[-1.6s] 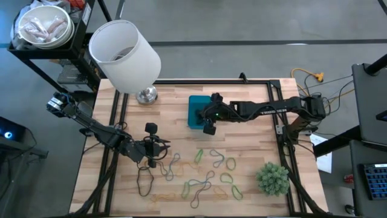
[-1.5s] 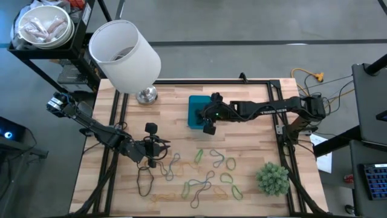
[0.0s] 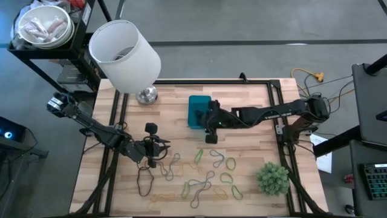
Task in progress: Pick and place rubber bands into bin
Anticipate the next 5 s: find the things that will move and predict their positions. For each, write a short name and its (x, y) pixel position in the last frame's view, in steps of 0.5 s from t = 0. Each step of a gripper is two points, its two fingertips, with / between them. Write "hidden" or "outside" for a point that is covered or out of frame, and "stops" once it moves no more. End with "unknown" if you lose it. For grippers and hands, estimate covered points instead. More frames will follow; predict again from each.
long black rubber band: (145, 179) (145, 179) (145, 179) (145, 179) (145, 179) (145, 179) (145, 179) (145, 179) (148, 176) (161, 161) (184, 134)
robot's left gripper: (170, 142)/(170, 145) (170, 145)/(169, 148) (168, 157)/(168, 160) (153, 168)/(152, 170) (147, 170)/(146, 173) (147, 168)/(147, 171) (147, 167)/(147, 170) (147, 169)/(147, 169) (149, 170)/(149, 170) (164, 152)/(164, 152) (177, 124)/(177, 124)
robot's right gripper: (199, 126)/(200, 121) (206, 152)/(206, 146) (215, 169)/(214, 163) stops

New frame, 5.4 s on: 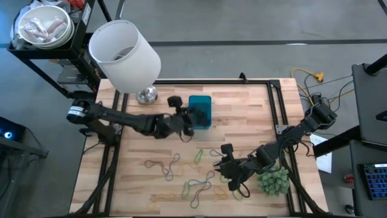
robot's left gripper: (194, 106)/(194, 106) (200, 97)/(200, 97) (201, 99)/(201, 99) (200, 98)/(200, 99) (197, 99)/(197, 103) (194, 105)/(194, 109) (172, 147)/(171, 151) (164, 168)/(162, 172) stops
robot's right gripper: (215, 169)/(214, 166) (215, 169)/(214, 166) (215, 169)/(214, 166) (215, 169)/(214, 166) (215, 169)/(215, 166) (216, 168)/(215, 165) (212, 167)/(211, 165) (200, 164)/(199, 161) stops

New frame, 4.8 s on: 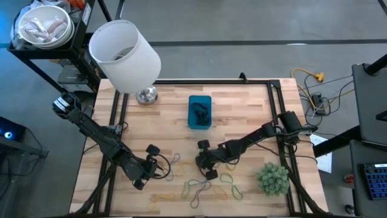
green rubber band: (198, 156) (199, 156) (199, 153) (193, 125) hidden hidden (195, 116) stops
robot's left gripper: (163, 170)/(161, 175) (163, 170)/(161, 175) (163, 170)/(162, 174) (164, 170)/(162, 174) (164, 170)/(162, 174) (164, 170)/(162, 174) (165, 162)/(164, 166) (161, 156)/(160, 160) (158, 156)/(157, 160) (159, 159)/(158, 163) (157, 162)/(157, 163)
robot's right gripper: (198, 163)/(197, 161) (198, 161)/(198, 161) (197, 154)/(197, 154) (192, 127)/(192, 127) (196, 114)/(196, 114) (197, 114)/(198, 112) (198, 121)/(198, 116) (202, 151)/(202, 146) (203, 159)/(202, 156) stops

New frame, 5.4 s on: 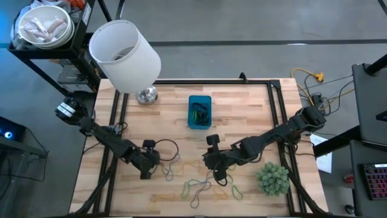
brown rubber band: (157, 166) (160, 163) (167, 154) (174, 145) (181, 135) (191, 120) (199, 112) (201, 112) (201, 113) stops
robot's left gripper: (158, 162)/(158, 162) (163, 156)/(163, 156) (167, 146)/(167, 146) (171, 139)/(171, 139) (176, 128)/(176, 128) (188, 115)/(188, 115) (194, 102)/(194, 102) (200, 102)/(200, 102) (199, 102)/(199, 104) (191, 113)/(191, 116) (176, 137)/(176, 141)
robot's right gripper: (203, 159)/(203, 156) (203, 159)/(203, 156) (203, 159)/(203, 156) (204, 158)/(203, 156) (212, 147)/(212, 144) (214, 147)/(214, 144) (214, 147)/(214, 144) (214, 147)/(215, 144) (214, 147)/(215, 144) (215, 147)/(215, 144) (214, 152)/(215, 150)

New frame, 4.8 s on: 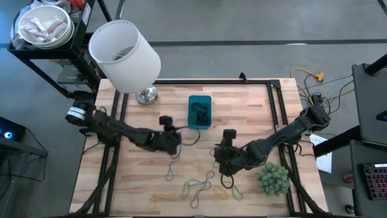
grey-blue rubber band: (217, 159) (217, 159) (217, 159) (217, 159) (217, 159) (216, 159) (212, 152) (206, 135) (199, 118) (197, 112) (197, 112)
robot's left gripper: (180, 127)/(180, 131) (173, 146)/(174, 150) stops
robot's right gripper: (215, 147)/(215, 145) (214, 163)/(214, 160) (218, 160)/(218, 157) (218, 156)/(218, 153) (220, 157)/(220, 154) (219, 156)/(219, 156) (211, 153)/(211, 153) (203, 141)/(203, 141) (198, 119)/(198, 119) (200, 103)/(200, 103) (201, 108)/(201, 107)

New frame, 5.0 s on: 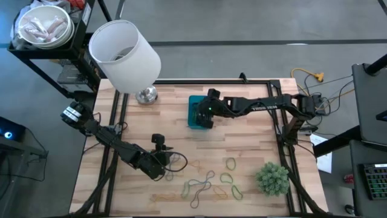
twisted grey-blue rubber band: (172, 167) (172, 167) (172, 167) (171, 167) (171, 166) hidden (188, 139) (196, 125) (201, 116) stops
robot's left gripper: (173, 148)/(173, 152) (171, 158)/(171, 162) (175, 158)/(175, 162) (172, 158)/(172, 162) (170, 161)/(170, 162) (176, 154)/(176, 154) (183, 138)/(183, 138) (195, 123)/(195, 123) (197, 105)/(197, 105) (199, 106)/(199, 109) (196, 107)/(196, 112)
robot's right gripper: (201, 108)/(201, 107) (199, 125)/(199, 120) (201, 149)/(200, 145) (203, 157)/(203, 154) (203, 157)/(203, 155) (204, 156)/(204, 154) (218, 152)/(218, 150) (227, 150)/(227, 148) stops

